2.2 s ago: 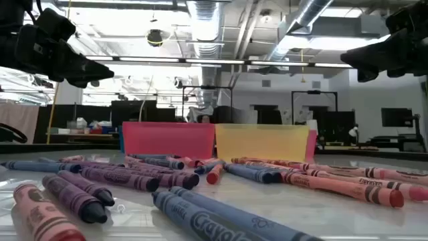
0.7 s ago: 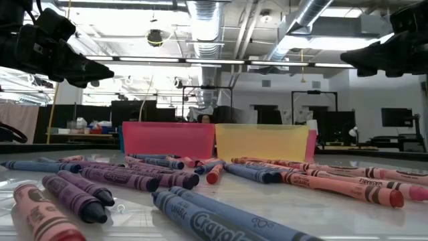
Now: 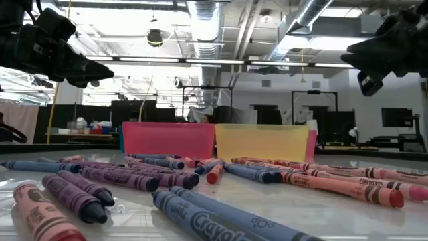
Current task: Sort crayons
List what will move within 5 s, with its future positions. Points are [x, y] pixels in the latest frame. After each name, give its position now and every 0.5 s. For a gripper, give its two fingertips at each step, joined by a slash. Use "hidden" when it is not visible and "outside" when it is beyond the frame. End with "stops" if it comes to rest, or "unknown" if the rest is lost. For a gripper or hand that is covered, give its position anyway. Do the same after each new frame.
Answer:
pink crayon: [411, 177] [411, 177] [411, 177] [411, 177] [411, 177] [411, 177] [411, 177] [410, 175] [406, 167] [403, 160] [350, 133]
robot's right gripper: [341, 66]/[336, 75] [329, 59]/[329, 69] [321, 7]/[320, 17] [312, 86]/[319, 89] [381, 139]/[394, 143] [411, 176]/outside [402, 179]/[425, 184] [408, 209]/[427, 209] [417, 196]/[422, 195] [399, 167]/[399, 167] [310, 106]/[310, 106]

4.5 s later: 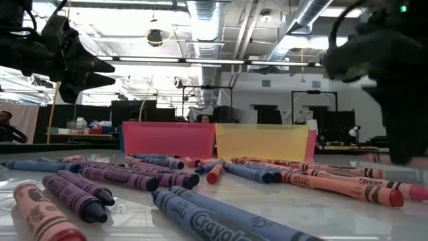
pink crayon: [403, 160] [350, 133] [297, 106] [292, 120] hidden hidden hidden hidden hidden hidden hidden
robot's right gripper: [399, 167]/[399, 167] [310, 106]/[310, 106] [292, 112]/[292, 112] [285, 136]/[286, 136] [288, 150]/[292, 148] [270, 117]/[274, 115] [261, 60]/[265, 61] [309, 46]/[317, 47] [310, 114]/[321, 114] [290, 145]/[306, 146] [290, 159]/[306, 159]

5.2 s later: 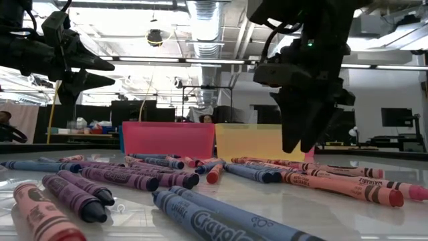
red crayon: [296, 165] [298, 165] [301, 165] [297, 159] [252, 122] [202, 97] [185, 98] [183, 120] hidden hidden hidden
robot's right gripper: [287, 161]/[303, 160] [293, 174]/[307, 172] [307, 175]/[311, 174] [302, 166]/[303, 166] [251, 125]/[251, 125] [195, 98]/[195, 98] [187, 107]/[187, 107] [185, 124]/[186, 124] [184, 125]/[187, 125] [156, 87]/[158, 88] [153, 92]/[155, 93]

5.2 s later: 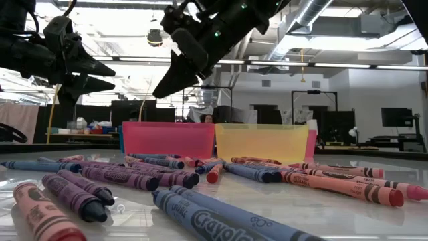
blue crayon: [150, 157] [150, 157] [150, 157] [150, 157] [153, 157] [151, 147] [144, 131] [144, 103] [172, 106] [185, 118] hidden
robot's right gripper: [154, 96]/[156, 96] [146, 114]/[152, 114] [147, 139]/[153, 137] [154, 153]/[160, 149] [157, 166]/[163, 163] [166, 167]/[166, 167] [154, 141]/[154, 141] [152, 95]/[152, 95] [187, 108]/[187, 108] [191, 126]/[191, 126] [191, 130]/[193, 130]

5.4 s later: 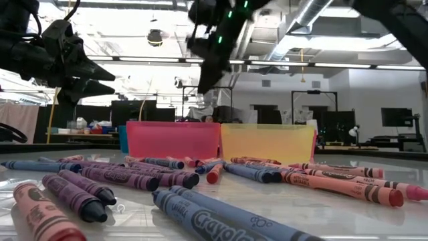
orange crayon: [261, 161] [261, 161] [261, 161] [261, 161] [261, 161] [261, 161] [261, 161] [261, 161] [261, 161] [269, 161] [278, 161]
robot's right gripper: [202, 91]/[204, 91] [227, 59]/[229, 61] [207, 106]/[212, 107] [200, 155]/[207, 154] [194, 154]/[201, 154] [184, 156]/[197, 156] [187, 153]/[200, 153] [198, 153]/[211, 152] [198, 161]/[210, 160] [200, 166]/[211, 165] [201, 165]/[202, 165]

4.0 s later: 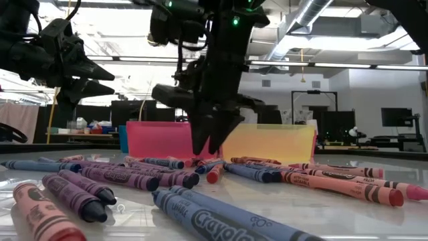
purple crayon: [209, 162] [210, 161] [212, 161] [199, 144] [214, 95] [242, 72] [277, 40] [274, 73] hidden hidden hidden
orange crayon: [261, 161] [269, 161] [277, 161] [294, 161] [303, 161] stops
robot's right gripper: [197, 160]/[210, 159] [199, 166]/[212, 165] [202, 166]/[203, 166] [186, 141]/[186, 141] [224, 90]/[224, 90] [233, 79]/[233, 79] [263, 38]/[263, 38] [265, 79]/[265, 79] [246, 123]/[246, 123] [249, 137]/[250, 137] [253, 86]/[256, 89]

